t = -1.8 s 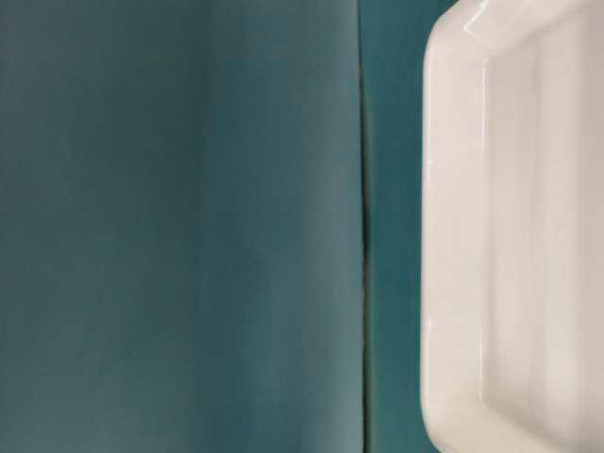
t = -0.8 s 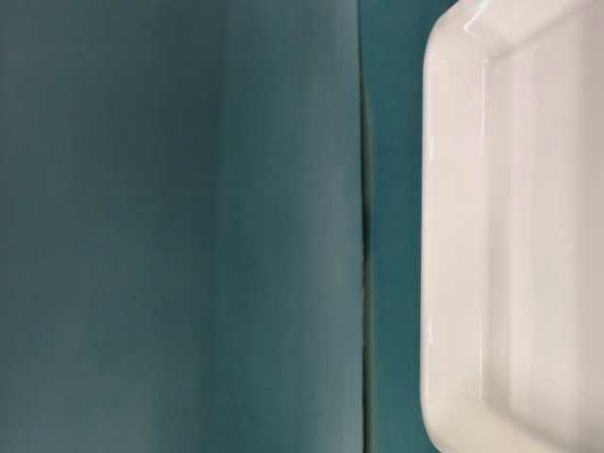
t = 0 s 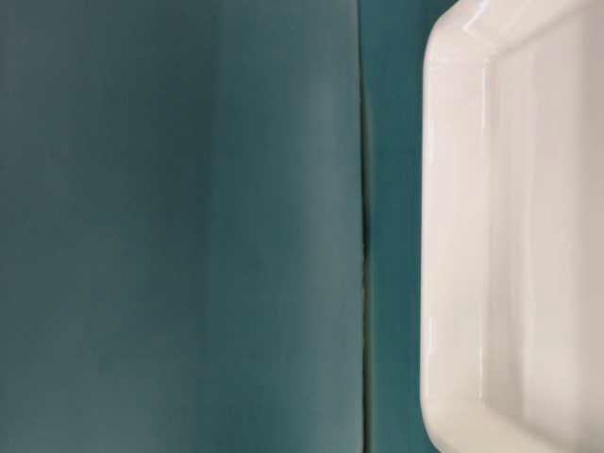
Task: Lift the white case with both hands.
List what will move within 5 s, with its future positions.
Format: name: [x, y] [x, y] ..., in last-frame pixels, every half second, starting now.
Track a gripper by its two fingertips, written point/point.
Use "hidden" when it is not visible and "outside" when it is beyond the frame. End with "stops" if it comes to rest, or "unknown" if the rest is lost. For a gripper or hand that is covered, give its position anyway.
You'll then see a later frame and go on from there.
white plastic case: [538, 226] [538, 226] [538, 226] [538, 226] [538, 226] [538, 226] [538, 226] [538, 226] [527, 223] [458, 219] [237, 214]
left gripper: outside outside outside outside [435, 451]/[435, 451] [444, 446]/[444, 451] [461, 440]/[461, 451] [483, 447]/[483, 451] [481, 451]/[481, 451] [402, 451]/[402, 451] outside
right gripper: outside outside outside [433, 27]/[438, 20] [454, 15]/[462, 0] [462, 21]/[472, 0] [467, 27]/[479, 0] [490, 23]/[499, 0] [489, 11]/[494, 0] [415, 4]/[419, 0] outside

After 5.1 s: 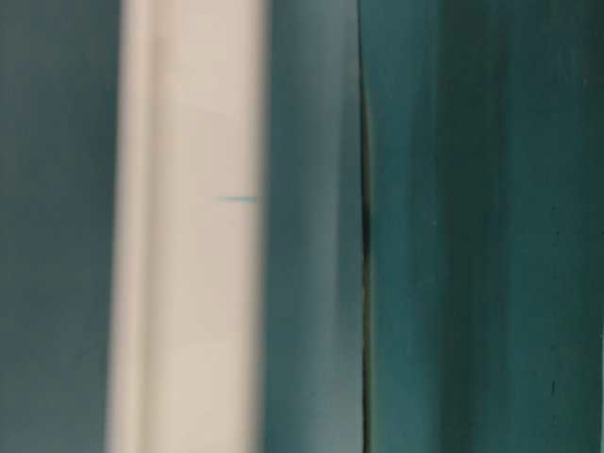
white plastic case: [189, 212] [24, 203] hidden hidden hidden hidden hidden [335, 193] [382, 205] [460, 223] [511, 230]
right gripper: outside outside outside outside outside outside outside outside outside [423, 4]/[428, 0] [455, 14]/[462, 0]

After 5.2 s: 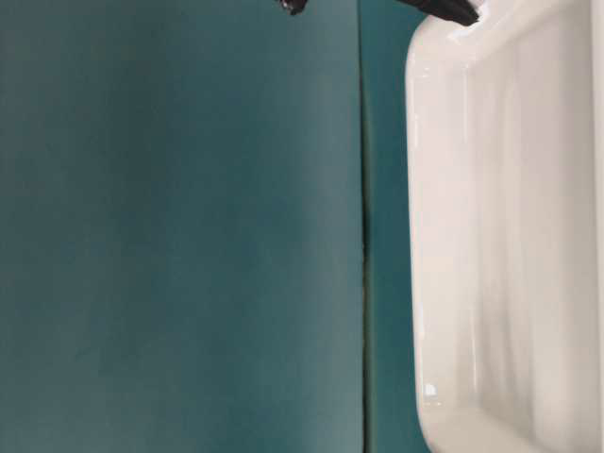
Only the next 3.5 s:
left gripper: outside [489, 451]/[489, 451] [488, 451]/[488, 451] [490, 451]/[490, 451] [414, 451]/[414, 451] outside outside outside
right gripper: [475, 20]/[482, 0] [496, 12]/[502, 0] [496, 12]/[502, 0] [493, 11]/[500, 0] [431, 14]/[437, 0] [282, 10]/[290, 0] [183, 0]/[192, 0] outside

